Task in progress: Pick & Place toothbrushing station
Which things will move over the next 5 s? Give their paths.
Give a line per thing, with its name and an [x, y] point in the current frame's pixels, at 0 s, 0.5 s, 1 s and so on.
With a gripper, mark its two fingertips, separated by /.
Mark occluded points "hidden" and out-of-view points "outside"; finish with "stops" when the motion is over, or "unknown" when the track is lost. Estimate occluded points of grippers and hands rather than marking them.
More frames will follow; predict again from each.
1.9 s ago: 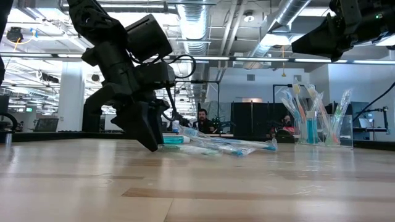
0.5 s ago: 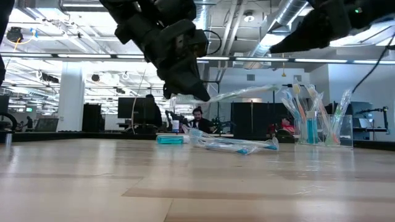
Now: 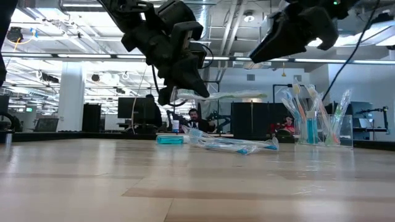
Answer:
green toothbrush in clear wrapper: [220, 95] [221, 91] [222, 87] [227, 80] [233, 76] [241, 76] [258, 77] [273, 75] [288, 70] [301, 66] [309, 66]
robot's left gripper: [206, 98]/[206, 98] [206, 93]/[206, 92] [208, 89]/[208, 89] [211, 79]/[211, 79] [213, 77]/[214, 76] [217, 75]/[218, 75] [217, 37]/[217, 36] [205, 40]/[205, 39] [204, 44]/[204, 43] [206, 36]/[206, 35] [206, 35]/[206, 35]
robot's right gripper: [254, 61]/[251, 60] [238, 77]/[235, 73] [231, 80]/[229, 76] [231, 83]/[229, 78] [231, 82]/[231, 82] [239, 82]/[238, 82] [257, 88]/[257, 88] [264, 72]/[264, 72] [279, 69]/[279, 69] [292, 67]/[292, 67] [298, 63]/[298, 63]

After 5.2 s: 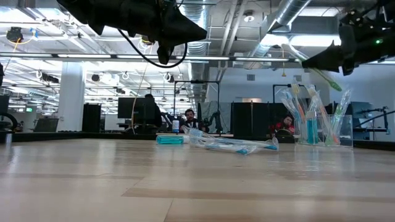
green toothbrush in clear wrapper: [312, 66] [311, 68] [311, 76] [313, 92] [311, 93] [307, 67] [309, 49] [312, 35] [311, 26] [302, 23] [291, 25]
robot's left gripper: [206, 35]/[206, 35] [203, 38]/[203, 38] [204, 33]/[204, 33] [205, 32]/[205, 31] [205, 32]/[205, 32] [204, 31]/[204, 31] [209, 19]/[209, 19] [250, 18]/[250, 17] [268, 1]/outside [267, 2]/outside outside
robot's right gripper: [303, 65]/[303, 66] [304, 65]/[304, 65] [303, 75]/[303, 75] [303, 92]/[303, 92] [301, 92]/[301, 92] [299, 68]/[299, 68] [305, 46]/[305, 46] [307, 27]/[307, 27] [302, 20]/[302, 20] [287, 14]/[287, 14] [271, 16]/[271, 16]

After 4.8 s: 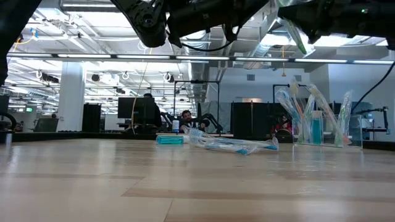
green toothbrush in clear wrapper: [293, 22] [287, 30] [282, 38] [276, 47] [276, 49] [276, 50] [286, 53] [303, 66] [315, 74] [325, 83] [330, 92]
robot's left gripper: outside outside [273, 12]/[274, 12] [273, 20]/[274, 20] [274, 22]/[274, 22] [273, 25]/[275, 22] [272, 29]/[274, 24] [277, 31]/[278, 26] [281, 35]/[282, 29] [283, 33]/[284, 27] [285, 29]/[286, 23]
robot's right gripper: [278, 13]/[278, 14] [269, 16]/[269, 17] [269, 22]/[269, 24] [267, 32]/[267, 35] [266, 32]/[266, 34] [267, 34]/[267, 35] [277, 39]/[277, 39] [294, 55]/[294, 55] [309, 63]/[310, 63] [320, 73]/[320, 73] [322, 80]/[323, 80]

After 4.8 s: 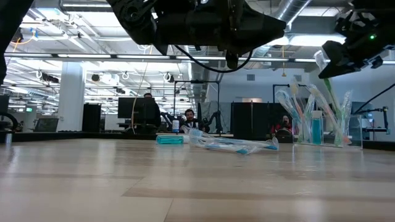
green toothbrush in clear wrapper: [329, 88] [332, 99] [334, 107] [333, 106] [332, 107] [333, 112] stops
robot's left gripper: [284, 32]/[285, 25] [287, 27]/[288, 20] [288, 24]/[289, 17] [287, 26]/[289, 19] [287, 28]/[288, 21] [287, 29]/[288, 22] [287, 30]/[288, 23] [272, 73]/[273, 68] [242, 88]/[243, 84] [191, 75]/[191, 72] [186, 66]/[187, 62]
robot's right gripper: [321, 77]/[321, 77] [322, 84]/[322, 84] [326, 99]/[326, 99] [323, 97]/[326, 97] [325, 97]/[328, 97] [323, 88]/[330, 88] [315, 67]/[323, 68] [303, 58]/[307, 60] [293, 67]/[294, 69] [269, 88]/[270, 90] [257, 120]/[258, 120]

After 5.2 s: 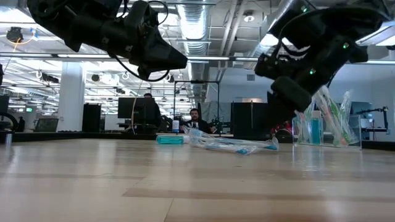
blue toothbrush in clear wrapper: [230, 141] [229, 141] [227, 136] [223, 112] [223, 64] [222, 24] [224, 14] [225, 12] [225, 12] stops
robot's left gripper: [187, 65]/[187, 61] [187, 64]/[188, 60] [187, 64]/[188, 60] [187, 64]/[188, 60] [188, 62]/[188, 59] [194, 22]/[194, 16] outside outside outside outside outside
robot's right gripper: [253, 132]/[254, 131] [251, 144]/[252, 143] [251, 143]/[251, 143] [246, 114]/[246, 114] [246, 67]/[246, 67] [244, 30]/[244, 30] [241, 18]/[241, 18] [241, 17]/[241, 17] [241, 18]/[241, 18] [241, 19]/[241, 19] [240, 14]/[240, 14]

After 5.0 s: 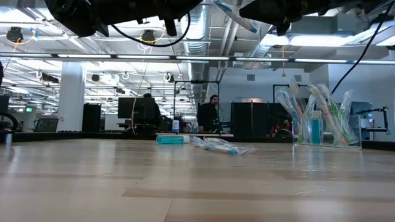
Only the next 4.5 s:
blue toothbrush in clear wrapper: [227, 9] [228, 2] [230, 1] [228, 3] [228, 15] [227, 21] [226, 27] [225, 32] [227, 33] [241, 32]
robot's left gripper: outside outside outside outside outside outside outside [213, 4]/[213, 4] [213, 10]/[213, 7] [213, 14]/[213, 7]
robot's right gripper: [240, 14]/[240, 14] [241, 5]/[241, 5] [241, 3]/[241, 3] [239, 7]/[239, 7] [239, 10]/[239, 11] [231, 1]/[231, 10] [223, 7]/[222, 15] [203, 16]/[203, 22] [204, 20]/[204, 21] [214, 17]/[214, 18]

